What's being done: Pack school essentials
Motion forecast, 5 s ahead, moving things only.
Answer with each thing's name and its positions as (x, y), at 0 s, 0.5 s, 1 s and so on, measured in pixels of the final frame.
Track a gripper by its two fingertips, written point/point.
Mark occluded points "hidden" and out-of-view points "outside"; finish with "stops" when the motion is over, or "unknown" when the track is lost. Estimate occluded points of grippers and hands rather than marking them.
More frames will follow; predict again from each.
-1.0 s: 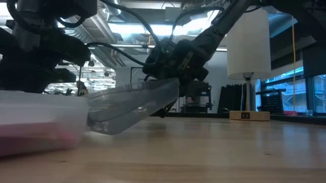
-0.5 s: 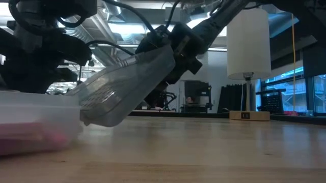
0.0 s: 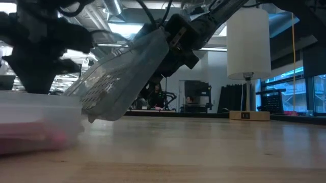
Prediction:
translucent plastic pencil box with gray lid: (68, 101) (62, 95) (55, 88) (44, 86) (31, 101) (28, 105) (29, 106) (67, 109) (119, 109) (129, 109) (129, 109)
robot's left gripper: (40, 105)/(40, 105) (50, 73)/(50, 73) (55, 13)/(55, 13) (56, 5)/(56, 5) (55, 11)/(55, 11) (3, 38)/(3, 38) outside (52, 93)/(52, 93) (122, 92)/(122, 92) (118, 55)/(118, 55) (87, 17)/(87, 17)
robot's right gripper: (134, 69)/(133, 72) (131, 64)/(129, 67) (106, 40)/(104, 42) (82, 40)/(81, 42) (72, 49)/(71, 52) (125, 52)/(124, 54) (171, 68)/(170, 70) (206, 70)/(205, 72) (219, 70)/(217, 72) (216, 71)/(213, 73) (222, 59)/(219, 62)

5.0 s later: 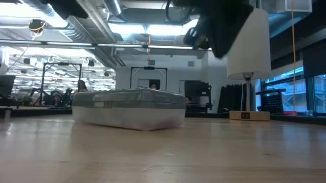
robot's left gripper: (87, 17)/(87, 17) (80, 13)/(80, 13) (75, 17)/(75, 17) (71, 18)/(71, 18) (72, 29)/(72, 29) stops
robot's right gripper: (222, 59)/(219, 62) (222, 3)/(219, 7) outside/(249, 1) (278, 2)/(274, 5) (289, 18)/(285, 20) (289, 29)/(285, 31) (290, 37)/(285, 39) stops

